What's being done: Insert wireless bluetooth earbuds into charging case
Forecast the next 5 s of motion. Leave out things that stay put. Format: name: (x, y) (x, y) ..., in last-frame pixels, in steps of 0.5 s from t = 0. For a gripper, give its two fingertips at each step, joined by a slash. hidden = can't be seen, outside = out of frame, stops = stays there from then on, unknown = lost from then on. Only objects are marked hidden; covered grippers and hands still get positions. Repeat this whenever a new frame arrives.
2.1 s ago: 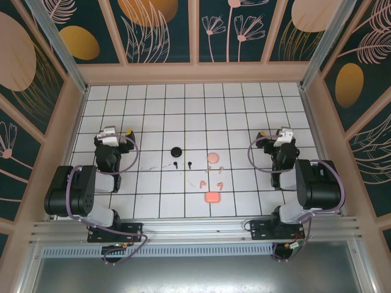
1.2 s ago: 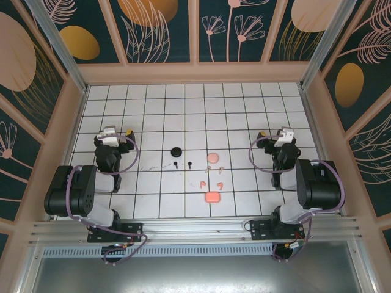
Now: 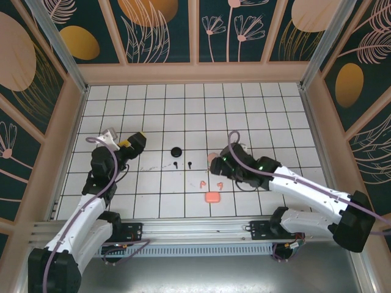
coral pink rectangular charging case: (213, 197) (213, 197) (213, 197) (213, 197) (213, 197) hidden hidden hidden (192, 136) (186, 134) (181, 132)
robot's left gripper: (128, 140)/(141, 132) (142, 147)/(157, 140) (148, 144)/(165, 137) (148, 144)/(165, 138) (148, 144)/(165, 138) (148, 143)/(165, 137) (148, 146)/(164, 139) (148, 145)/(161, 138) (156, 148)/(166, 143) (169, 143)/(175, 141) (177, 138)/(182, 137)
robot's right gripper: (214, 166)/(232, 169) (200, 190)/(220, 191) (200, 193)/(220, 194) (200, 193)/(220, 194) (201, 196)/(220, 196) (201, 196)/(218, 195) (203, 196)/(216, 196) (192, 166)/(205, 168) (190, 130)/(200, 137) (179, 127)/(187, 135) (175, 127)/(183, 136)

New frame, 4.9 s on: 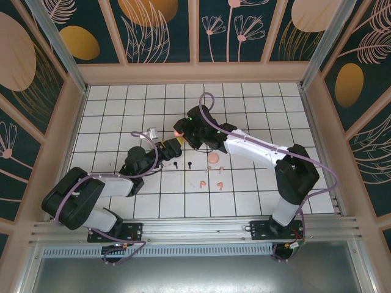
coral pink rectangular charging case: (181, 132) (181, 132) (181, 131) (182, 130) (190, 129) (199, 135) stops
robot's left gripper: (176, 139)/(182, 138) (179, 136)/(183, 135) (180, 136)/(182, 136) (182, 134)/(183, 133) (190, 129)/(192, 130) (198, 137)/(199, 138) stops
robot's right gripper: (175, 127)/(184, 136) (175, 128)/(183, 136) (175, 127)/(183, 135) (177, 120)/(189, 132) (202, 126)/(216, 127) (202, 138)/(214, 133) (207, 134)/(217, 131) (211, 136)/(220, 134) (208, 139)/(213, 137) (207, 137)/(211, 136) (205, 137)/(208, 136)

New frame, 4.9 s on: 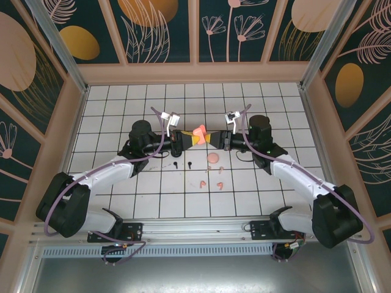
coral pink rectangular charging case: (200, 134) (200, 133) (200, 132) (200, 132) (200, 132) (200, 132) (206, 127) (212, 123) (213, 128) (210, 129) (207, 127)
robot's left gripper: (198, 137)/(199, 137) (198, 136)/(199, 137) (198, 134)/(198, 135) (198, 133)/(198, 134) (198, 133)/(199, 134) (199, 134)/(199, 135) (196, 132)/(200, 135) (187, 108)/(199, 118) (193, 111)/(200, 119) (199, 120)/(203, 126) (202, 122)/(205, 127)
robot's right gripper: (205, 137)/(208, 136) (204, 137)/(206, 136) (206, 135)/(206, 135) (206, 134)/(206, 134) (204, 132)/(206, 131) (205, 132)/(205, 131) (206, 131)/(207, 131) (218, 118)/(218, 117) (219, 127)/(219, 127) (215, 126)/(215, 126) (209, 126)/(210, 125)

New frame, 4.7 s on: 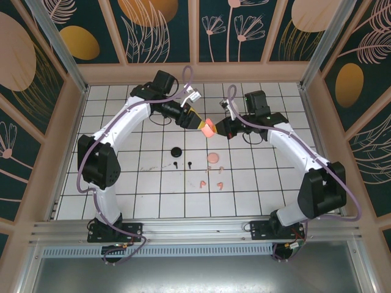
coral pink rectangular charging case: (208, 128) (206, 127) (205, 126) (203, 130) (192, 123) (173, 116) (157, 114) (153, 111) (154, 112) (156, 114) (158, 116)
robot's left gripper: (201, 120)/(204, 125) (202, 123)/(205, 127) (202, 126)/(204, 129) (203, 131)/(203, 132) (190, 119)/(191, 121) (174, 124)/(177, 127) (155, 116)/(159, 117) (153, 114)/(156, 116) (154, 115)/(157, 117) stops
robot's right gripper: (213, 127)/(213, 127) (209, 125)/(209, 125) (209, 125)/(209, 125) (207, 126)/(213, 122) (211, 136)/(222, 134) (200, 169)/(212, 170) (199, 178)/(210, 181) (197, 179)/(208, 182) (198, 180)/(206, 183) (199, 181)/(205, 183) (199, 178)/(203, 179)

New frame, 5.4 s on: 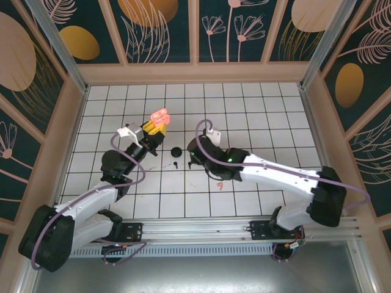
coral pink rectangular charging case: (160, 117) (173, 121) (183, 118) (183, 118) stops
robot's left gripper: (160, 121)/(163, 123) (171, 123)/(174, 127) (182, 120)/(185, 124) stops
robot's right gripper: (194, 149)/(199, 149) (190, 109)/(195, 108) (185, 111)/(189, 108) (185, 109)/(189, 106) (182, 112)/(185, 110) (181, 112)/(184, 110) (182, 113)/(185, 111) (181, 113)/(184, 111) (180, 113)/(184, 111) (179, 115)/(186, 112) (177, 116)/(190, 110)

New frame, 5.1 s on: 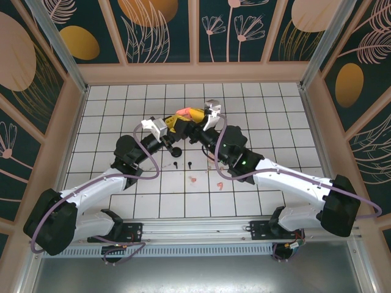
coral pink rectangular charging case: (185, 116) (169, 114) (153, 117) (149, 118) (149, 118) (150, 118) (151, 119) (157, 120) (178, 125) (187, 123) (189, 121)
coral pink earbud: (192, 179) (188, 190) (188, 190) hidden hidden hidden hidden hidden hidden hidden hidden
robot's left gripper: (183, 118)/(186, 122) (168, 118)/(171, 120) (152, 121)/(156, 123) (149, 122)/(153, 124) (149, 122)/(153, 124) (150, 122)/(153, 124) (150, 122)/(154, 124) (154, 123)/(158, 126) (177, 127)/(180, 131) (189, 122)/(191, 127) (190, 121)/(192, 126)
robot's right gripper: (176, 115)/(190, 109) (193, 121)/(206, 119) (187, 176)/(199, 175) (180, 185)/(190, 185) (183, 188)/(190, 187) (186, 188)/(190, 187) (195, 186)/(199, 186) (197, 175)/(202, 174) (197, 113)/(202, 112) (189, 108)/(193, 104) (185, 114)/(188, 111)

